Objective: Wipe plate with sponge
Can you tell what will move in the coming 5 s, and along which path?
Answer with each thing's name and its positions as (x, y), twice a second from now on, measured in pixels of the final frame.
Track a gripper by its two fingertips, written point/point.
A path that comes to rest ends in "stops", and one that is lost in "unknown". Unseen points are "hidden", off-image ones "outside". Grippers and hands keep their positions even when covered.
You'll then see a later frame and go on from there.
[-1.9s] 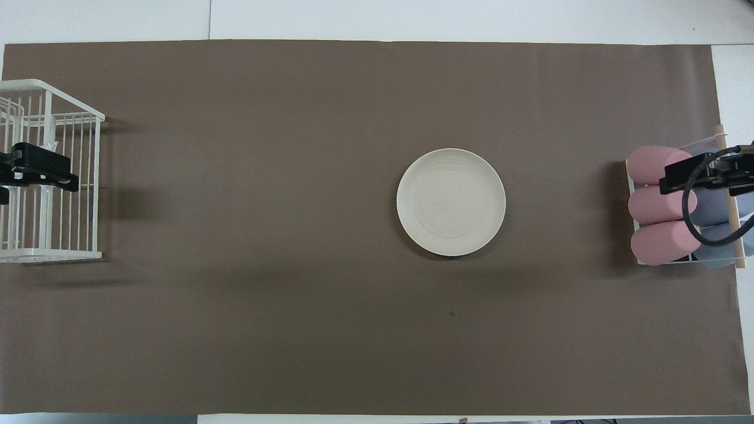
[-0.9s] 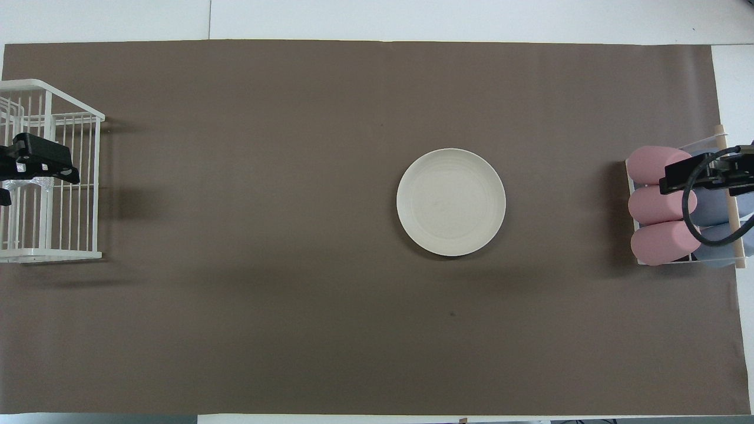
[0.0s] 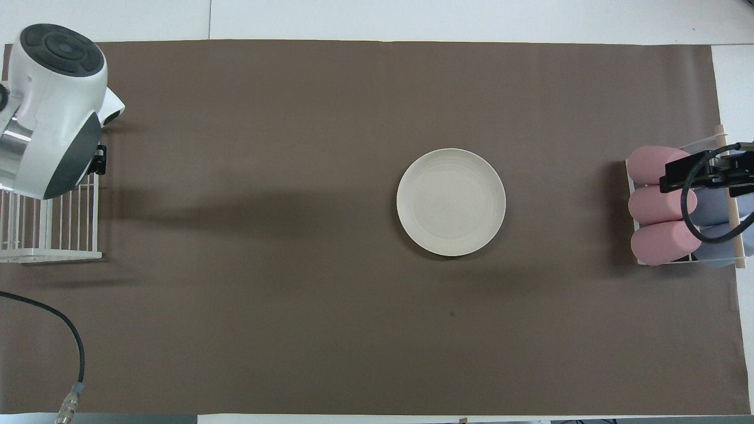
silver mesh sponge: hidden (27, 173) (27, 173) (27, 173) (59, 192) (93, 206) (164, 232) (236, 259) (280, 289) (298, 307) (302, 313)
robot's left gripper: (73, 172)/(6, 164) (75, 158)/(13, 145) (66, 157)/(23, 147) (41, 154)/(37, 153) (48, 163)/(44, 163) (89, 185)/(85, 186) (146, 195)/(144, 197) (213, 242)/(213, 243) (267, 274)/(267, 275) (287, 292)/(287, 292) (288, 296)/(289, 295)
robot's right gripper: (730, 188)/(664, 184) (729, 193)/(663, 185) (728, 199)/(661, 190) (727, 199)/(661, 190) (718, 206)/(652, 189) (651, 231)/(596, 190) (547, 268)/(514, 206) (489, 276)/(472, 208) (372, 323)/(370, 252) (318, 355)/(318, 288) (316, 355)/(312, 291)

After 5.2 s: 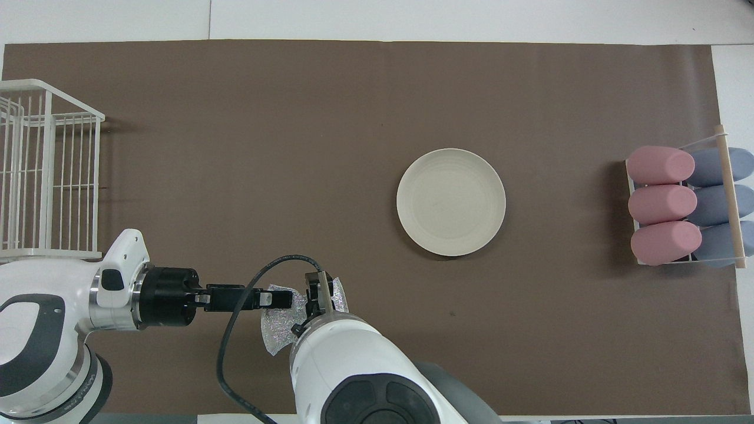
silver mesh sponge: (303, 314) (301, 316) (301, 320) (371, 249) (405, 234) (434, 223) (461, 213) (450, 214) (435, 214) (461, 202) (434, 214)
robot's left gripper: (289, 298)/(289, 297) (290, 301)/(290, 301) (287, 302)/(290, 302) (275, 303)/(281, 303) (269, 305)/(265, 306) (222, 300)/(199, 300) (184, 302)/(146, 299) (185, 283)/(142, 285) stops
robot's right gripper: (320, 354)/(314, 293) (314, 325)/(310, 309) (312, 323)/(310, 314) (387, 246)/(384, 239) (426, 224)/(424, 219) (432, 225)/(429, 220) (485, 201)/(482, 198) (438, 213)/(436, 209) (433, 211)/(431, 207) (469, 195)/(467, 191) (427, 214)/(425, 210)

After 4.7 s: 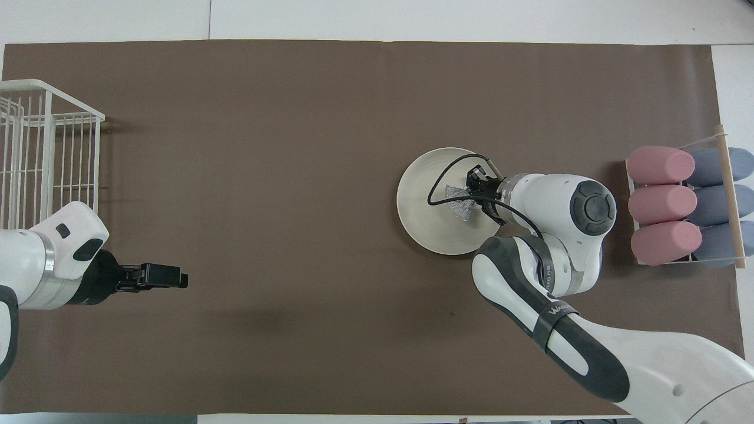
silver mesh sponge: (463, 201) (416, 223) (416, 221) (404, 231) (366, 260) (336, 270) (325, 272) (326, 270) (326, 269) (322, 269) (316, 270)
robot's left gripper: (184, 279)/(140, 285) (184, 279)/(139, 285) (184, 279)/(139, 285) (216, 266)/(183, 281) (236, 237)/(227, 264) (298, 250)/(288, 275) (300, 251)/(289, 274) (315, 263)/(308, 276) (315, 270)/(314, 271) (314, 270)/(314, 272) (297, 272)/(296, 273)
robot's right gripper: (463, 197)/(461, 193) (421, 217)/(419, 214) (417, 212)/(416, 208) (437, 229)/(434, 217) (386, 262)/(384, 256) (341, 273)/(340, 268) (342, 272)/(341, 266) (342, 272)/(341, 266) (343, 270)/(342, 265) (414, 265)/(388, 225) (545, 219)/(492, 185)

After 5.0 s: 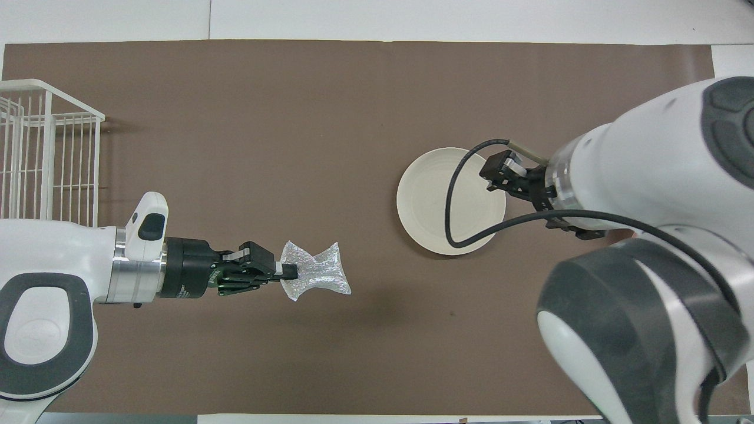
silver mesh sponge: (316, 270) (278, 263) (226, 267) hidden (67, 226) hidden hidden hidden hidden hidden (34, 180)
robot's left gripper: (296, 271)/(294, 272) (263, 257)/(261, 258) (197, 259)/(194, 260) (127, 252)/(123, 253) (71, 216)/(67, 216) (37, 177)/(34, 176) (40, 177)/(37, 176) (43, 175)/(40, 174) (55, 176)/(25, 168) (85, 181)/(28, 168) (81, 177)/(12, 182)
robot's right gripper: (552, 217)/(498, 184) (681, 197)/(617, 184) (706, 190)/(641, 186) (730, 205)/(666, 202) stops

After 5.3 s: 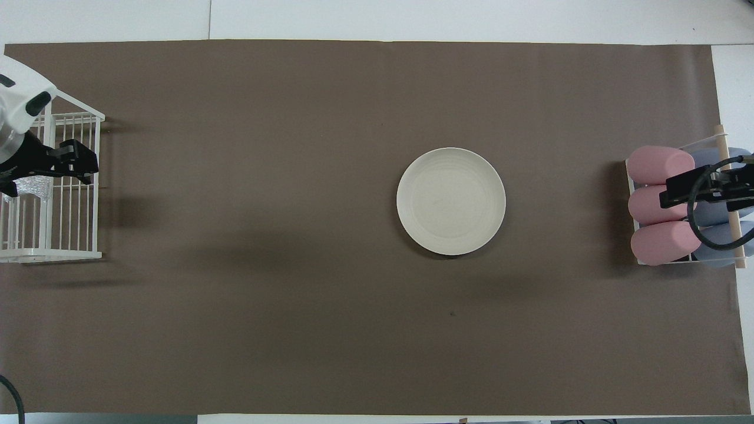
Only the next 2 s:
robot's left gripper: (71, 183)/(4, 200) (77, 196)/(15, 215) (83, 192)/(20, 210) (87, 196)/(22, 211) unknown

